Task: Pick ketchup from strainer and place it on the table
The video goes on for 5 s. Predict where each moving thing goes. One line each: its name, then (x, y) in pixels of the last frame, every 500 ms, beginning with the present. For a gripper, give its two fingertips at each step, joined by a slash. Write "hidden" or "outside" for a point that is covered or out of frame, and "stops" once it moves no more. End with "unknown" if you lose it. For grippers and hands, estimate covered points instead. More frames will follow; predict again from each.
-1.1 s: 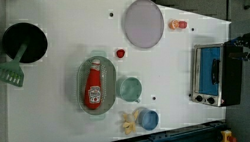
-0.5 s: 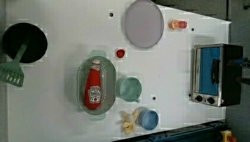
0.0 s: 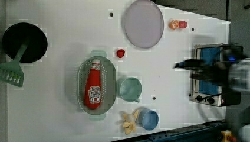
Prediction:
red plush ketchup bottle: (93, 86) (93, 86) (93, 86) (93, 86) (94, 86) (96, 86) (101, 84) (110, 70) (149, 50) (192, 38) (192, 50)
black robot gripper: (173, 67)/(180, 65) (122, 87)/(128, 90) (103, 95)/(111, 98) (94, 95)/(104, 96) (91, 96)/(101, 97) (90, 97)/(99, 97) (93, 96)/(103, 96) (98, 83)/(109, 84) (139, 57)/(149, 56) (183, 41)/(193, 41) (184, 55)/(193, 55)

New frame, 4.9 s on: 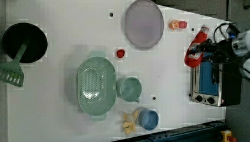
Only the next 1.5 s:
red plush ketchup bottle: (196, 47) (179, 57) (168, 65) (162, 68)
black robot gripper: (189, 52)/(198, 52) (171, 62)/(180, 63) (170, 64)/(181, 65) (189, 54)/(203, 55)

